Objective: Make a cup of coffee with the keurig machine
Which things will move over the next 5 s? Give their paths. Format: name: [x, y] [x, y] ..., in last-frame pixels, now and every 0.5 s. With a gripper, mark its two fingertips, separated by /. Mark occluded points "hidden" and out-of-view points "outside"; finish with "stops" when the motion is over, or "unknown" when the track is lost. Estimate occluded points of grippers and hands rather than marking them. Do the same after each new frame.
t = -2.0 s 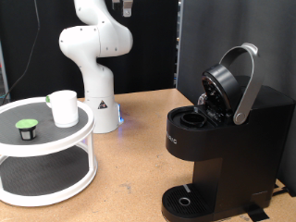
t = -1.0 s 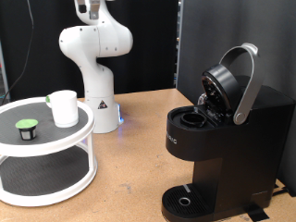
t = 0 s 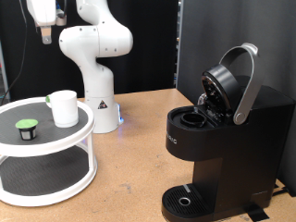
gripper: [51, 38]/[45, 31] [44, 43]/[39, 36] [34, 49]/[30, 42] [33, 62]/[28, 50] [27, 62]/[23, 53] [24, 63]/[20, 53] [27, 75]/[20, 66] [35, 96]/[28, 86] [32, 107]/[25, 95] [28, 119]/[22, 107] [28, 128]/[21, 116]

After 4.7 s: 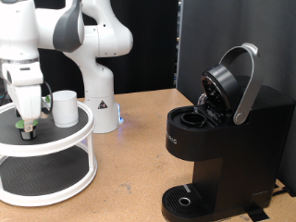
green-topped coffee pod: [27, 129] [27, 129] [26, 129] [28, 123] [27, 106] [31, 96] [47, 85] [73, 77] [101, 73] [129, 70] [145, 68]
gripper: [27, 123]/[21, 110] [29, 130]/[21, 118] [30, 131]/[22, 119] [28, 128]/[23, 121] [30, 118]/[25, 111] [28, 96]/[23, 90] [32, 94]/[28, 89] [53, 78]/[50, 75] [68, 73]/[67, 71] [108, 65]/[106, 63] [137, 64]/[131, 62]

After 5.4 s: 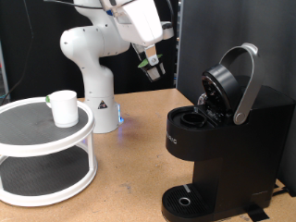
green-topped coffee pod: [152, 68] [161, 64] [171, 71] [178, 80] [191, 89] [193, 97] [191, 105] [191, 112] [192, 115] [192, 115] [193, 119]
gripper: [151, 65]/[144, 63] [153, 63]/[146, 61] [167, 62]/[158, 60] [177, 71]/[166, 67] [184, 81]/[173, 77] [196, 89]/[183, 84] [196, 98]/[184, 93] [194, 106]/[182, 100] [194, 113]/[183, 107] [196, 114]/[183, 108] [197, 119]/[180, 110]

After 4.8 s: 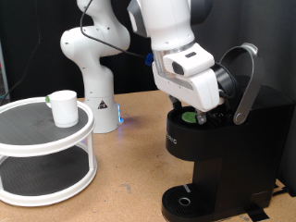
gripper: [195, 115]/[183, 109] [199, 121]/[179, 110] [197, 115]/[178, 105] [184, 90]/[166, 83] [183, 83]/[166, 77] [193, 62]/[181, 57] [199, 42]/[185, 38] [195, 31]/[180, 28] [214, 34]/[198, 31] [239, 34]/[220, 31] [254, 30]/[234, 29]

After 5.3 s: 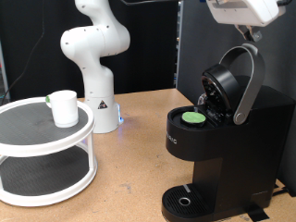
black Keurig lid with silver handle: [230, 85] [231, 85] [231, 85] [231, 85] [230, 85] [230, 84] [226, 85] [219, 87] [213, 93] [209, 98] [205, 103]
gripper: [256, 34]/[242, 32] [255, 43]/[253, 42] [256, 43]/[256, 43] [257, 43]/[257, 43] [258, 42]/[258, 42] [256, 48]/[255, 48] [253, 47]/[253, 47] [239, 45]/[239, 45] [222, 49]/[222, 49] [204, 58]/[204, 58] [189, 70]/[189, 70]

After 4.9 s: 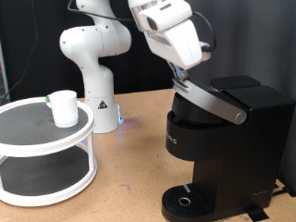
black Keurig lid with silver handle: [205, 103] [204, 105] [204, 108] stops
gripper: [192, 67]/[192, 67] [177, 81]/[177, 81] [170, 90]/[170, 90] [166, 103]/[166, 103] [164, 113]/[164, 113] [164, 112]/[164, 112] [157, 106]/[157, 106] [158, 81]/[158, 81] [141, 86]/[141, 86] [120, 78]/[120, 78] [120, 83]/[120, 83]

